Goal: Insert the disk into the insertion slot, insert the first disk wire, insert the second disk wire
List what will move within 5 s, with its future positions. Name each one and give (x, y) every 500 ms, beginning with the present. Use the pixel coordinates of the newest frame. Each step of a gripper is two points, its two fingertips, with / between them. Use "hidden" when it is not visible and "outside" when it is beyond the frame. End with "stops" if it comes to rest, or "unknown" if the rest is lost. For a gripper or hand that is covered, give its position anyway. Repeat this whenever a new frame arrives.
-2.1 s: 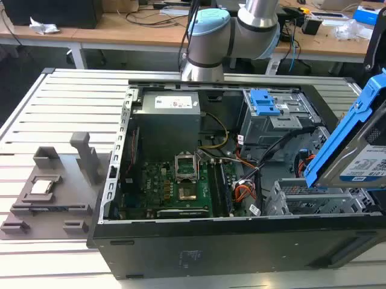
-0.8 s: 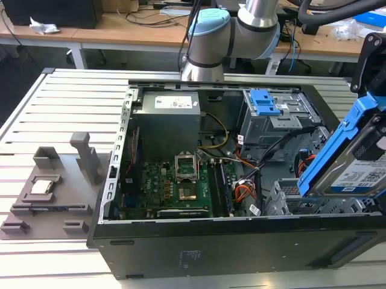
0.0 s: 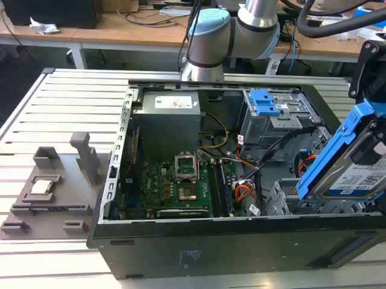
hard disk in blue caddy: (363, 154) (362, 156) (361, 158) (360, 159) (360, 160) (359, 160) (359, 161) (358, 161) (356, 159) (354, 155) (350, 149)
gripper: (351, 139)/(364, 156) (349, 142)/(361, 160) (348, 144)/(360, 161) (348, 145)/(359, 162) (347, 146)/(359, 163) (346, 147)/(358, 164) (345, 148)/(356, 165) (343, 146)/(354, 163) (341, 144)/(352, 161) (338, 141)/(348, 157) (333, 135)/(343, 150)

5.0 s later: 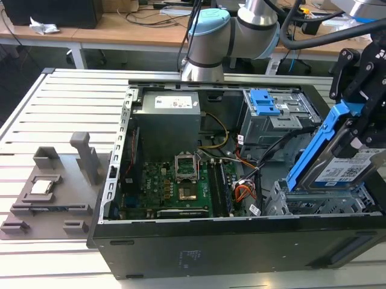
hard disk in blue caddy: (350, 149) (348, 149) (346, 150) (343, 152) (342, 154) (340, 155) (339, 157) (337, 161) (334, 164) (331, 168) (328, 171)
gripper: (333, 135)/(343, 150) (331, 137)/(341, 152) (329, 137)/(338, 152) (327, 138)/(337, 153) (325, 141)/(335, 156) (324, 143)/(333, 158) (323, 144)/(332, 159) (321, 147)/(330, 162) (319, 150)/(328, 165) (317, 154)/(325, 168) (314, 158)/(322, 173)

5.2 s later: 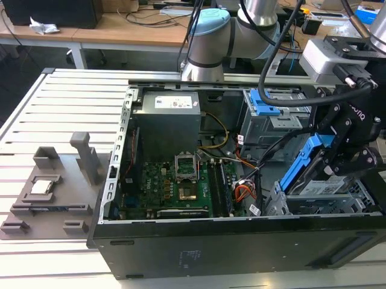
hard disk in blue caddy: (327, 173) (316, 188) (305, 202) (303, 205) stops
gripper: (313, 159)/(321, 174) (313, 160)/(321, 174) (312, 156)/(324, 178) (314, 162)/(320, 173) (317, 167)/(317, 167) (317, 167)/(317, 167) (317, 167)/(317, 167) (319, 169)/(319, 170) (320, 165)/(320, 166) (319, 157)/(319, 157) (319, 157)/(319, 157)

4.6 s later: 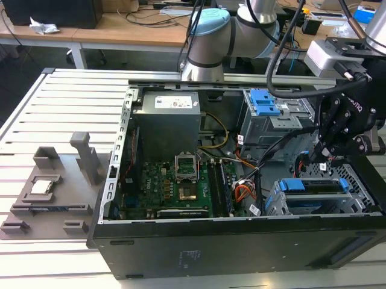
gripper: (319, 156)/(319, 156) (319, 157)/(319, 157) (317, 154)/(321, 161) (317, 151)/(325, 164) (331, 151)/(339, 164) (334, 154)/(343, 166) (332, 153)/(341, 165) (333, 155)/(342, 166) (336, 159)/(339, 162) (336, 159)/(339, 162) (328, 159)/(330, 162)

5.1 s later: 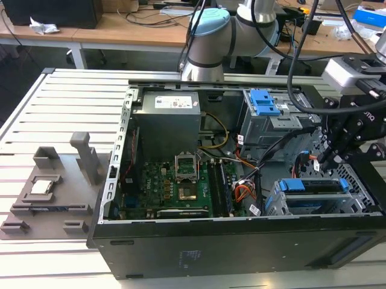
red and orange disk power cable: (309, 161) (310, 161) (310, 163) (311, 166) (311, 169) stops
gripper: (328, 160)/(330, 163) (328, 161)/(330, 164) (327, 162)/(329, 165) (328, 166)/(330, 169) (329, 171)/(330, 174) stops

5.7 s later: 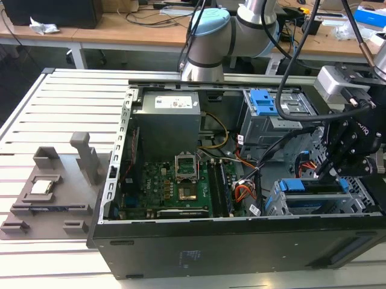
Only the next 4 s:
gripper: (326, 172)/(327, 176) (325, 174)/(327, 177) (325, 175)/(326, 178) (325, 175)/(327, 178) (325, 173)/(328, 180) (329, 168)/(332, 175) (334, 165)/(334, 165) stops

